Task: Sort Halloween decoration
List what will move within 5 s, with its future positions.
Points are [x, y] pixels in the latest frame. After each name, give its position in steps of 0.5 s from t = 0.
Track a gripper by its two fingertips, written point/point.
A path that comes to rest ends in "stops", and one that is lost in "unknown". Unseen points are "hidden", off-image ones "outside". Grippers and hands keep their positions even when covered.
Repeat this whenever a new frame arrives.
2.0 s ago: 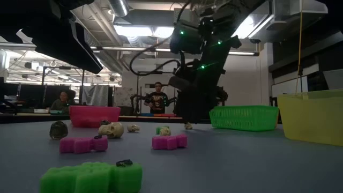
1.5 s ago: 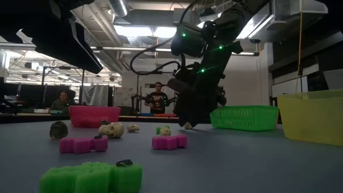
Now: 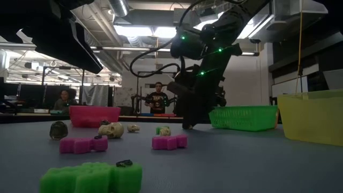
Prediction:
small ivory skull: [189, 126] [206, 105] [227, 91] [237, 97] [235, 118] [228, 123] stops
purple foam figure: [84, 145] [84, 145] [84, 145] [84, 145] [84, 145] [84, 145] [84, 145] [84, 145] [85, 145] [85, 146] [113, 98]
robot's left gripper: [102, 70]/[99, 71] [102, 70]/[99, 71] [102, 70]/[99, 71] [102, 70]/[99, 71] [102, 70]/[99, 71] [104, 66]/[96, 56] [101, 88]/[86, 78] [88, 142]/[68, 146] [86, 154]/[68, 161] [77, 159]/[72, 160] [84, 138]/[82, 139]
robot's right gripper: [186, 130]/[188, 130] [186, 102]/[189, 103] [224, 93]/[225, 93] [236, 95]/[235, 94] [236, 95]/[235, 93] [235, 95]/[234, 93] [224, 93]/[225, 92] [221, 92]/[221, 91] [221, 92]/[221, 91] [211, 88]/[213, 89] [200, 78]/[201, 84]

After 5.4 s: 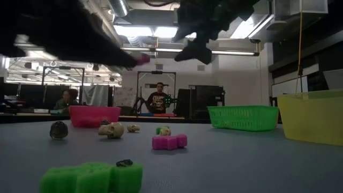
purple foam figure: [135, 60] [147, 53] [159, 46] [171, 40] [171, 40] [173, 41] [205, 70] [235, 90] [243, 91] [244, 91] hidden
robot's left gripper: [133, 63]/[132, 63] [164, 38]/[165, 38] [168, 39]/[169, 39] [168, 40]/[169, 40] [168, 40]/[169, 40] [167, 40]/[171, 41] stops
robot's right gripper: [173, 42]/[176, 61] [161, 21]/[165, 45] [162, 25]/[165, 44] [167, 35]/[170, 47] [168, 40]/[169, 43] [169, 43]/[170, 47] [208, 87]/[209, 87] [233, 90]/[234, 89] [243, 91]/[244, 90] stops

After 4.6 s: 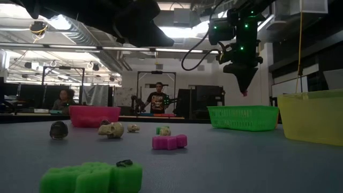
green foam figure: [162, 130] [162, 130] [162, 130] [162, 130] [162, 130] [162, 130] [162, 131] [161, 131] [149, 113] [130, 77] [118, 41]
robot's left gripper: [166, 40]/[172, 42] [166, 40]/[172, 42] [165, 36]/[170, 37] outside [99, 3]/outside [94, 17]/[88, 8] [94, 18]/[88, 10] [93, 18]/[88, 10] [88, 20]/[78, 9] [104, 26]/[96, 23] [112, 31]/[105, 32]
robot's right gripper: [243, 91]/[244, 90] [241, 93]/[245, 89] [219, 91]/[224, 92] [183, 58]/[184, 66] [166, 69]/[161, 72] [161, 124]/[155, 122] [164, 135]/[158, 132] [164, 135]/[160, 133] [160, 132]/[159, 132] [126, 76]/[126, 80] [110, 33]/[111, 39]

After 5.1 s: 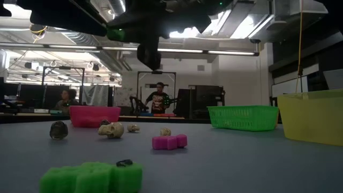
green foam figure: [116, 34] [116, 33] [116, 34] [114, 33] [109, 31] [93, 41] [89, 60] [92, 71] [92, 76] hidden hidden
robot's left gripper: [113, 31]/[105, 32] [112, 32]/[107, 33] [109, 34]/[108, 34] [109, 34]/[108, 34] [109, 34]/[108, 34] [92, 41]/[92, 41] [86, 60]/[86, 60] [89, 73]/[90, 73] [90, 76]/[90, 76] stops
robot's right gripper: [109, 29]/[109, 36] [108, 28]/[108, 34] [108, 28]/[109, 34] [107, 29]/[108, 35] [105, 18]/[108, 41] [123, 15]/[125, 42] [120, 42]/[127, 65] [130, 71]/[137, 83] [131, 76]/[138, 84] [131, 76]/[138, 84] [153, 91]/[154, 95]

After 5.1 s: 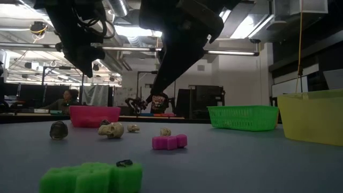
small ivory skull: [166, 132] [166, 132] [165, 132] [163, 132] [163, 133] [175, 117] [203, 77] [232, 88] [244, 104] [247, 118] hidden
robot's left gripper: [88, 75]/[91, 76] [88, 75]/[91, 76] [88, 75]/[92, 76] [88, 75]/[92, 76] [88, 75]/[92, 76] [88, 75]/[92, 76] [88, 75]/[92, 76] [88, 75]/[92, 77] [89, 76]/[92, 77] [95, 78]/[98, 79] [120, 56]/[120, 51]
robot's right gripper: [155, 92]/[154, 95] [158, 104]/[151, 104] [162, 134]/[156, 129] [168, 144]/[161, 138] [167, 144]/[163, 140] [168, 139]/[165, 138] [203, 83]/[200, 83] [231, 90]/[229, 88] [245, 103]/[243, 101] [247, 105]/[244, 103] [244, 108]/[240, 103]

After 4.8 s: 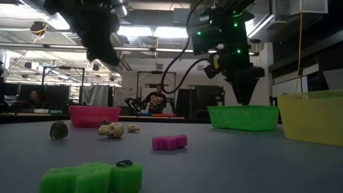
dark metallic skull: [106, 124] [106, 124] [106, 124] [106, 124] [106, 124] [106, 124] [104, 124] [96, 125] [91, 125] stops
robot's left gripper: [116, 67]/[117, 64] [112, 46]/[109, 39] [104, 56]/[97, 52] [113, 99]/[110, 99] [110, 116]/[110, 116] [110, 116]/[111, 116] [111, 115]/[112, 115] [109, 121]/[111, 122] [106, 129]/[107, 130] [111, 119]/[107, 121] [111, 120]/[104, 123]

